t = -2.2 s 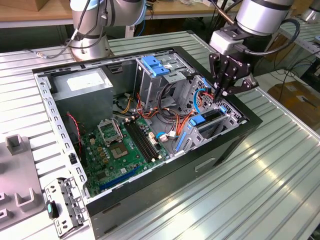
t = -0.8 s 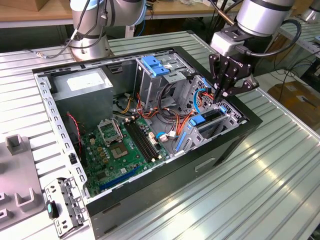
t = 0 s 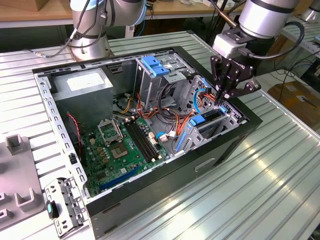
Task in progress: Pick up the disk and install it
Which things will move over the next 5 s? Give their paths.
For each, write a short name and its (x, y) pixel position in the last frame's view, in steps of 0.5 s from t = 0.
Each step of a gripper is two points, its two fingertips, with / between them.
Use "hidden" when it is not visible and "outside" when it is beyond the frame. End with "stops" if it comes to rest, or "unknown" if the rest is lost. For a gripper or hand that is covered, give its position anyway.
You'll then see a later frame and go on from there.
gripper: (219, 99)/(221, 100) (220, 99)/(222, 101) (217, 101)/(219, 103) (217, 103)/(219, 104) (216, 104)/(218, 106) (216, 106)/(218, 107) (215, 106)/(217, 108) (215, 107)/(217, 109) (215, 107)/(217, 109) (215, 105)/(218, 109) (217, 100)/(221, 104)

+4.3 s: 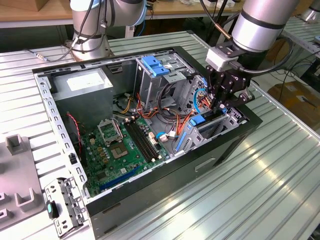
gripper: (215, 107)/(217, 109) (217, 101)/(221, 105) (219, 102)/(220, 103) (219, 102)/(219, 102) (219, 102)/(219, 102) (219, 102)/(219, 102) (218, 103)/(218, 103) (216, 104)/(216, 104) (216, 103)/(216, 104) (216, 103)/(216, 103) (217, 100)/(218, 101)

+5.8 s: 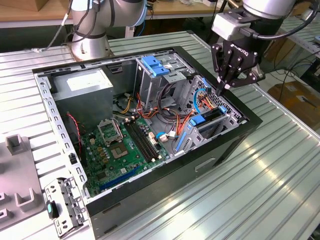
gripper: (221, 92)/(221, 92) (218, 89)/(218, 89) (214, 88)/(214, 88) (208, 84)/(208, 84) (208, 83)/(208, 83) (208, 82)/(208, 83) (207, 82)/(209, 83) (206, 81)/(210, 84) (206, 81)/(210, 84) stops

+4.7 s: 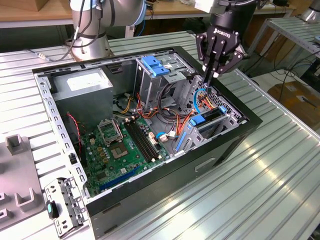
gripper: (207, 82)/(211, 85) (208, 83)/(213, 85) (207, 82)/(212, 84) (205, 84)/(212, 87) (203, 87)/(212, 91) (206, 92)/(208, 93) (206, 93)/(208, 94) (205, 94)/(207, 95) (207, 98)/(209, 99) (209, 101)/(211, 102) (212, 104)/(214, 105)

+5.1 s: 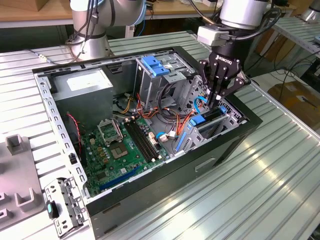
gripper: (212, 104)/(214, 106) (211, 105)/(213, 106) (209, 104)/(211, 105) (209, 104)/(211, 105) (206, 105)/(208, 106) (204, 106)/(206, 107) (204, 106)/(206, 107) (205, 105)/(207, 107) (207, 105)/(209, 106) (210, 107)/(212, 109) (210, 108)/(212, 109)

